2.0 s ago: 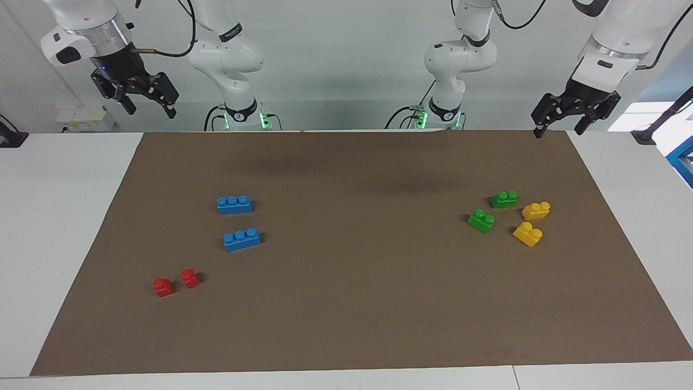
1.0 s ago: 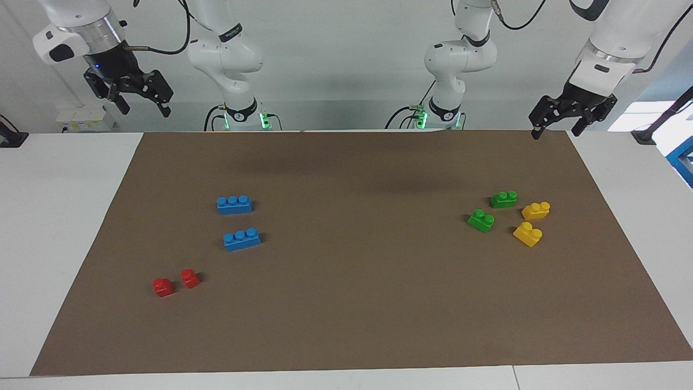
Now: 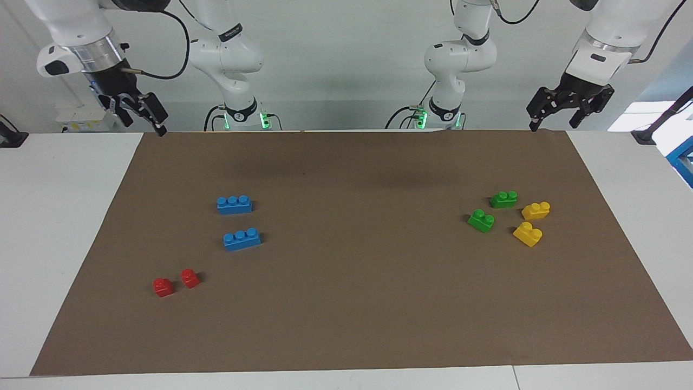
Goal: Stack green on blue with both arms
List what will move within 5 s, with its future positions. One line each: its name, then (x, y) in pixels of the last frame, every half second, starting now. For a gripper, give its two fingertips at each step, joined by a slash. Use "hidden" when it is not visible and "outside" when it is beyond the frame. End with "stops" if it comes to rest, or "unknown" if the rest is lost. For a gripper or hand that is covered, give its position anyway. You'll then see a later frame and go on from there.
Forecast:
blue three-stud brick: (241, 239) (241, 239) (241, 239) (241, 239) (241, 239) (241, 239) (241, 239) (243, 239) (246, 236) (261, 227) (298, 217)
robot's left gripper: (535, 128)/(572, 125) (520, 141)/(547, 130) (495, 175)/(509, 157) (482, 205)/(491, 186) (478, 219)/(486, 199) (484, 227)/(490, 207) (482, 233)/(488, 212) (484, 230)/(487, 222) (485, 230)/(488, 222) (494, 226)/(496, 218) (468, 213)/(468, 203)
robot's right gripper: (130, 125)/(162, 135) (167, 165)/(179, 187) (204, 199)/(206, 226) (219, 217)/(221, 245) (225, 227)/(228, 254) (223, 229)/(229, 254) (224, 230)/(230, 255) (225, 231)/(231, 255) (236, 237)/(239, 247) (257, 229)/(260, 238) (304, 214)/(307, 223)

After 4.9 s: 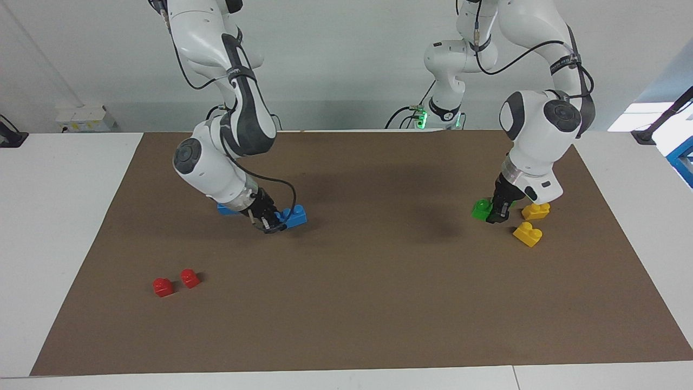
blue three-stud brick: (290, 218) (325, 213) (354, 209) stops
green two-stud brick: (485, 210) (449, 202) (413, 194) (385, 191) (372, 189) (367, 194) (365, 198) (363, 201) stops
robot's left gripper: (479, 216)/(479, 206) (441, 206)/(440, 197) (422, 201)/(419, 191) (392, 197)/(388, 189) (379, 194)/(375, 186) (375, 201)/(372, 193) (371, 205)/(368, 197) (370, 207)/(367, 199) (368, 209)/(366, 201) (369, 212)/(367, 203) (379, 213)/(374, 191)
robot's right gripper: (293, 215)/(296, 224) (334, 208)/(336, 217) (347, 210)/(349, 218) (351, 210)/(353, 219) (350, 211)/(351, 219) stops

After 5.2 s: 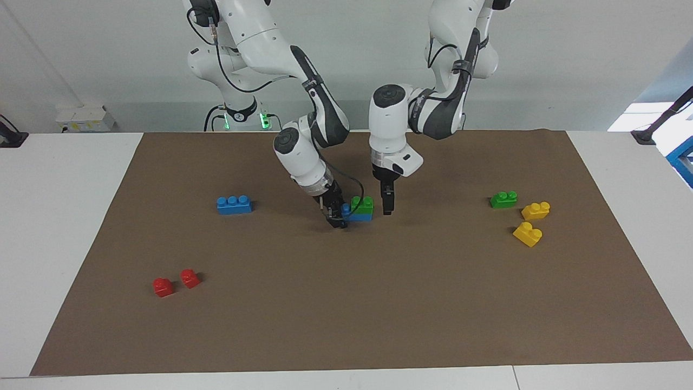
robot's left gripper: (387, 213)/(384, 191) (440, 228)/(444, 205) (487, 221)/(504, 203) (522, 188)/(548, 177) (529, 150)/(562, 145) (526, 137)/(561, 134) stops
robot's right gripper: (344, 209)/(345, 226) (337, 208)/(338, 231) (316, 205)/(318, 229) (295, 201)/(304, 223) (274, 196)/(288, 215) (250, 189)/(270, 204) (222, 177)/(249, 185) (207, 152)/(240, 155) (176, 137)/(213, 140) (166, 134)/(204, 138) (162, 136)/(198, 140)

